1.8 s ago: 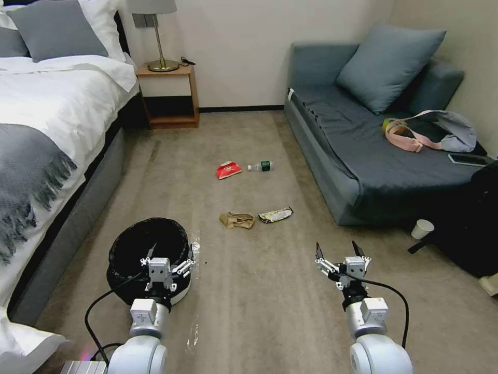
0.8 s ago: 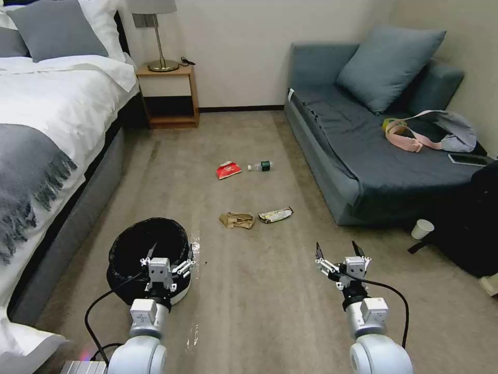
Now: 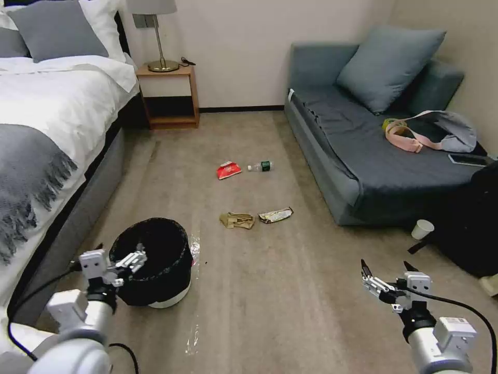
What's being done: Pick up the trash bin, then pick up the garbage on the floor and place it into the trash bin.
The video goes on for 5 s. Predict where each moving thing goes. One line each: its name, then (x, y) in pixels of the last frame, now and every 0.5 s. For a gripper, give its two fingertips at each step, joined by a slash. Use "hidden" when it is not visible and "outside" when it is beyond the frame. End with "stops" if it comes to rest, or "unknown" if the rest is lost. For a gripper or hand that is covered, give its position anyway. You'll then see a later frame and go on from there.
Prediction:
robot's left gripper: (101, 249)/(142, 242) (85, 249)/(125, 240) (88, 239)/(123, 228) (96, 247)/(127, 233) (105, 257)/(134, 243) (118, 260)/(133, 252) (122, 260)/(123, 260) (120, 262)/(121, 262) (117, 263)/(118, 263) (123, 270)/(123, 269) (125, 269)/(126, 269)
robot's right gripper: (407, 265)/(363, 263) (401, 263)/(359, 262) (400, 265)/(358, 264) (403, 271)/(361, 268) (404, 274)/(362, 271) (407, 275)/(365, 271) (407, 274)/(365, 270) (407, 272)/(365, 268) (406, 266)/(363, 263) (393, 257)/(352, 260) (385, 257)/(345, 262)

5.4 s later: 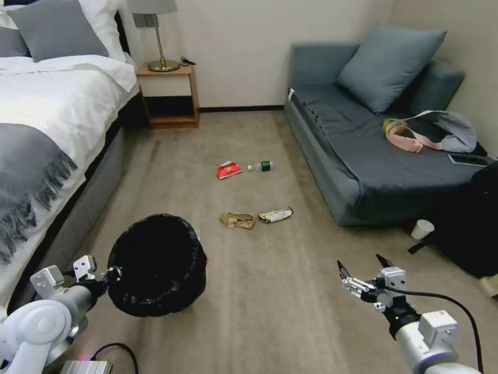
trash bin with black liner: (157, 265) (157, 263) (155, 262) (149, 260) (145, 261) (140, 260) (138, 261) (138, 259) (120, 262) (117, 263) (115, 264)
crumpled brown paper bag: (237, 221) (237, 224) (238, 234) (237, 244) (236, 259) (234, 280) (233, 303) stops
yellow and silver snack wrapper: (275, 215) (276, 218) (278, 228) (279, 238) (280, 252) (282, 272) (284, 294) stops
clear plastic bottle with green label: (261, 166) (261, 168) (263, 175) (264, 181) (263, 189) (264, 201) (265, 213) stops
robot's left gripper: (123, 268)/(124, 268) (123, 266)/(123, 266) (121, 265)/(121, 265) (114, 264)/(115, 264) (110, 266)/(111, 265) (105, 265)/(106, 265) (102, 267)/(103, 266) (104, 262)/(105, 262) (84, 265)/(85, 264) (77, 267)/(78, 266) (75, 269)/(75, 269)
robot's right gripper: (379, 258)/(340, 264) (376, 259)/(337, 266) (375, 259)/(337, 265) (372, 258)/(334, 265) (370, 257)/(332, 264) (365, 257)/(328, 265) (360, 257)/(324, 264) (351, 233)/(319, 246) (287, 246)/(268, 264) (269, 272)/(253, 290) (254, 285)/(239, 305)

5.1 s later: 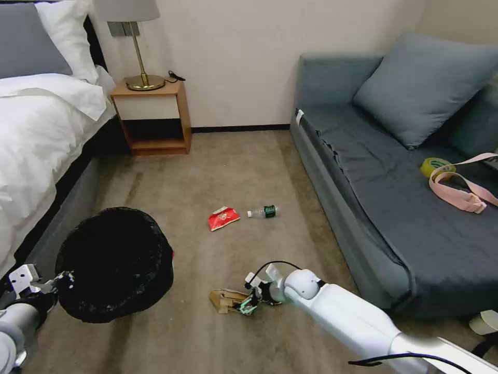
trash bin with black liner: (114, 264) (113, 268) (112, 270) (122, 272) (140, 274) (159, 278) (175, 281) (177, 281) (177, 280) (169, 276) (162, 276)
crumpled brown paper bag: (233, 302) (233, 302) (234, 299) (253, 267) (240, 248) (200, 249) (168, 252) (172, 267) (183, 289) (179, 291) (172, 289)
robot's left gripper: (75, 270)/(76, 269) (75, 273)/(76, 272) (71, 278)/(72, 277) (81, 276)/(82, 276) (108, 275)/(108, 274) (129, 276)/(130, 275) (143, 280)/(143, 279) (146, 279)/(147, 279) (146, 279)/(146, 279) (135, 276)/(136, 276) (130, 275)/(130, 274)
robot's right gripper: (250, 286)/(236, 307) (251, 291)/(239, 310) (247, 298)/(242, 306) (255, 286)/(255, 286) (272, 222)/(272, 222) (222, 222)/(222, 222) (177, 266)/(177, 266) (185, 273)/(181, 281) (205, 254)/(189, 277) (279, 229)/(260, 254) (297, 281)/(279, 301)

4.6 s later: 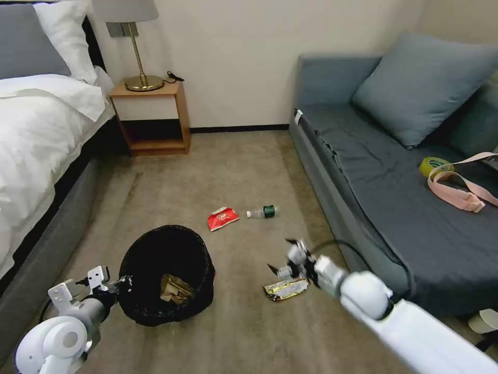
trash bin with black liner: (167, 275) (161, 276) (159, 276) (158, 276) (158, 275) (159, 274) (160, 275) (162, 276) (178, 280) (190, 283) (191, 282)
crumpled brown paper bag: (177, 290) (171, 289) (169, 289) (168, 288) (169, 287) (169, 286) (170, 286) (172, 287) (186, 292) (196, 295) hidden
yellow and silver snack wrapper: (286, 288) (286, 288) (286, 288) (286, 288) (286, 288) (285, 284) (284, 254) (283, 217) (230, 225) (190, 249) (195, 265)
robot's left gripper: (134, 275)/(135, 275) (127, 275)/(128, 275) (126, 277)/(126, 276) (124, 274)/(125, 274) (125, 273)/(126, 273) (125, 272)/(126, 272) (126, 272)/(127, 271) (128, 272)/(129, 272) (142, 273)/(142, 272) (162, 277)/(163, 276) (158, 276)/(158, 276)
robot's right gripper: (286, 238)/(268, 263) (296, 283)/(278, 302) (290, 286)/(270, 299) (280, 286)/(261, 300) (283, 286)/(264, 299) (275, 290)/(266, 296) (272, 291)/(272, 291) (275, 244)/(275, 244) (206, 241)/(206, 241) (172, 281)/(172, 281) (184, 294)/(183, 296)

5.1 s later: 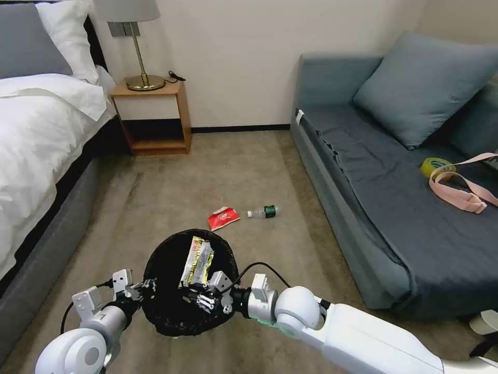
trash bin with black liner: (191, 282) (189, 283) (188, 280) (186, 279) (178, 271) (174, 268) (173, 269) (172, 269) (170, 268) (163, 265) (155, 261)
crumpled brown paper bag: hidden hidden (196, 291) (192, 286) (184, 278) (180, 277) (179, 278) (178, 279) (175, 277) (170, 274) (163, 271)
yellow and silver snack wrapper: (197, 263) (194, 266) (202, 273) (206, 289) (199, 281) (196, 278) (195, 279) (194, 279) (192, 277) (186, 274) (179, 269)
clear plastic bottle with green label: (265, 212) (265, 212) (265, 212) (265, 212) (265, 212) (265, 212) (265, 212) (265, 213) (265, 217) (265, 225) (266, 236)
robot's left gripper: (158, 276)/(159, 276) (157, 276)/(158, 276) (157, 275)/(157, 275) (156, 275)/(156, 275) (144, 267)/(145, 266) (141, 266)/(142, 266) (141, 266)/(142, 266) (140, 268)/(141, 267) (137, 266)/(138, 266) (132, 264)/(133, 264) (122, 261)/(123, 261)
robot's right gripper: (187, 290)/(184, 295) (197, 273)/(184, 296) (212, 261)/(193, 295) (220, 246)/(200, 277) (317, 198)/(284, 212) (350, 222)/(312, 228) (352, 234)/(313, 239) (346, 232)/(308, 238) (342, 230)/(305, 236) (340, 231)/(303, 237) (337, 229)/(301, 236)

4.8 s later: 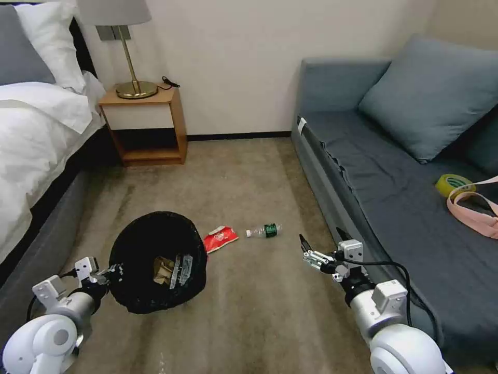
trash bin with black liner: (157, 262) (152, 260) (149, 259) (149, 261) (150, 262) (148, 262) (146, 262) (144, 263) (141, 265) stops
crumpled brown paper bag: (165, 271) (160, 270) (158, 269) (157, 270) (159, 271) (156, 270) (153, 268) (150, 268) (147, 270) stops
yellow and silver snack wrapper: (181, 270) (177, 268) (174, 267) (174, 269) (174, 270) (172, 269) (169, 268) (167, 268) (164, 270) stops
clear plastic bottle with green label: (265, 231) (267, 242) (268, 260) (270, 280) (272, 295) stops
robot's left gripper: (125, 262)/(125, 261) (119, 260)/(120, 260) (116, 260)/(117, 260) (116, 262)/(116, 262) (116, 263)/(117, 262) (125, 262)/(125, 261) (116, 258)/(117, 258) (110, 261)/(111, 261) (108, 265)/(108, 265) stops
robot's right gripper: (338, 230)/(302, 237) (335, 228)/(299, 235) (333, 227)/(298, 234) (332, 226)/(297, 233) (330, 223)/(298, 233) (307, 213)/(285, 233) (278, 231)/(270, 255) (286, 260)/(282, 283) (283, 268)/(281, 291) (279, 275)/(277, 299) (280, 280)/(279, 302)

